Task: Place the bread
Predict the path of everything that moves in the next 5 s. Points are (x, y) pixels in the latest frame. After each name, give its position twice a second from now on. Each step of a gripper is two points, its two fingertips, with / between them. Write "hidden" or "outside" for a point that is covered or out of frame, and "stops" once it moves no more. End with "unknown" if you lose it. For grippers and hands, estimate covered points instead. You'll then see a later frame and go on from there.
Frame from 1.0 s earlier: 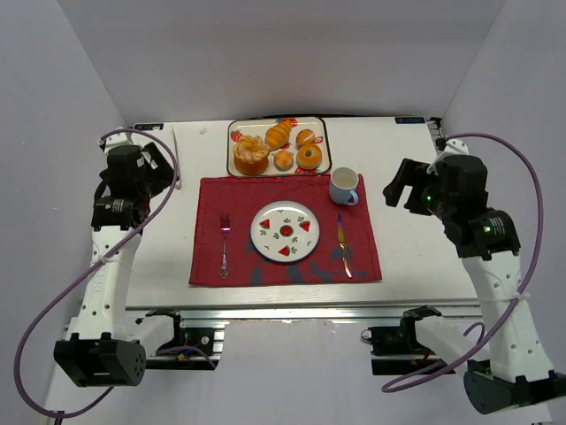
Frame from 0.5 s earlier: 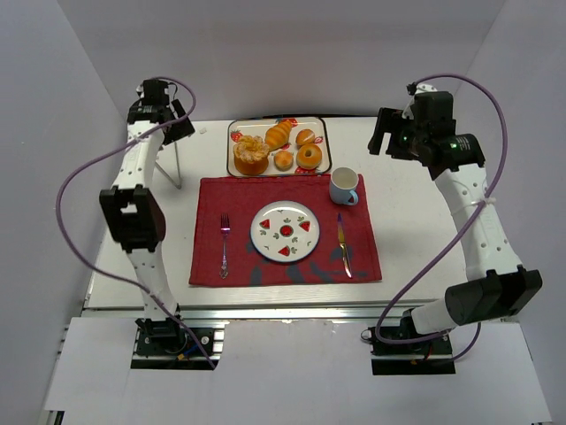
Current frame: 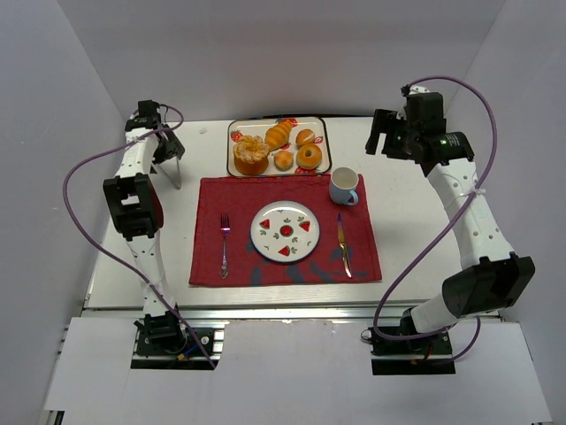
large round sugar-topped bread: (251, 155) (251, 155) (251, 155) (251, 155) (251, 155) (251, 155) (251, 155) (251, 155) (248, 146) (241, 127) (263, 164)
metal tongs: (166, 157) (166, 157) (164, 158) (167, 126) (208, 130) (220, 141) (222, 149) (222, 149) (221, 146) (221, 133) (232, 171)
robot's left gripper: (157, 172)/(178, 159) (161, 179)/(182, 168) (166, 169)/(171, 167) (165, 143)/(170, 139) (204, 146)/(213, 135) (217, 157)/(227, 147) (213, 163)/(224, 154) (212, 162)/(223, 154) (216, 169)/(226, 162) (222, 144)/(224, 143) (236, 183)/(239, 181)
robot's right gripper: (368, 146)/(398, 150) (367, 146)/(397, 150) (366, 151)/(396, 155) (363, 163)/(393, 167) (364, 163)/(394, 169) (366, 163)/(395, 169) (365, 169)/(394, 176) stops

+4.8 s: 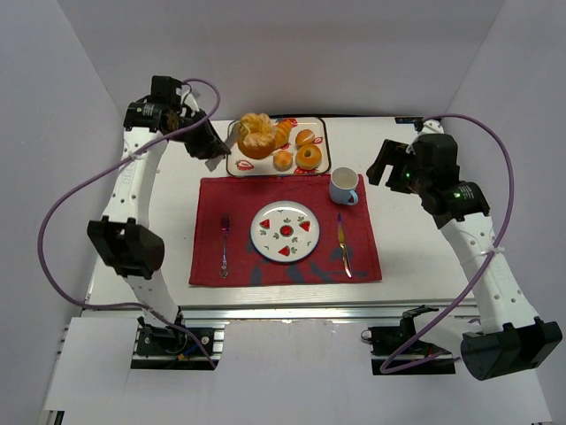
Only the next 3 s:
large round sugar-topped bread: (256, 135) (274, 204) (280, 225) stops
metal tongs: (225, 144) (241, 208) (246, 217) (240, 199) (198, 142) (178, 154) (165, 161)
robot's left gripper: (228, 155)/(231, 153) (243, 230)/(246, 228) (238, 238)/(250, 233) (229, 212)/(242, 207) (195, 156)/(206, 152) (171, 170)/(178, 167) (154, 175)/(174, 164)

